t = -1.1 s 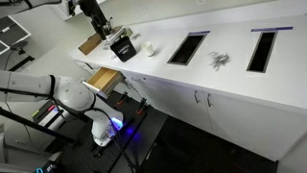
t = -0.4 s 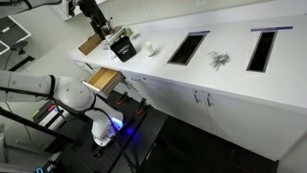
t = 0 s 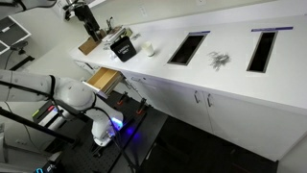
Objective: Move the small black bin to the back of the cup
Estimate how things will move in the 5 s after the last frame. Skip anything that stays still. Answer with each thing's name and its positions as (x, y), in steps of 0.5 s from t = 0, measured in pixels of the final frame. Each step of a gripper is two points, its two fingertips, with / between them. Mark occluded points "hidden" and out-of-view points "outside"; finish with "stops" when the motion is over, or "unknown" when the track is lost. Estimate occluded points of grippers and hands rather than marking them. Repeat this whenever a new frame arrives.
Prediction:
small black bin: (123, 49) (123, 49) (123, 49) (123, 49) (123, 49) (123, 49) (123, 49) (123, 48) (125, 44) (135, 37) (147, 35)
gripper: (101, 39)/(97, 41) (104, 41)/(100, 41) (111, 45)/(108, 44) (115, 46)/(112, 44) (116, 46)/(112, 44) (119, 47)/(115, 45) (122, 49)/(120, 48) (121, 49)/(121, 48) (121, 44)/(121, 44) (129, 39)/(129, 39) (139, 38)/(139, 38)

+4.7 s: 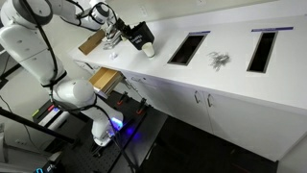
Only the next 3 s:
small black bin: (141, 36) (151, 35) (158, 39) stops
gripper: (134, 39)/(134, 38) (143, 38)/(144, 38) (150, 41)/(150, 40) (150, 43)/(151, 42) (147, 41)/(151, 36) (141, 35)/(146, 25) (134, 32)/(138, 21)

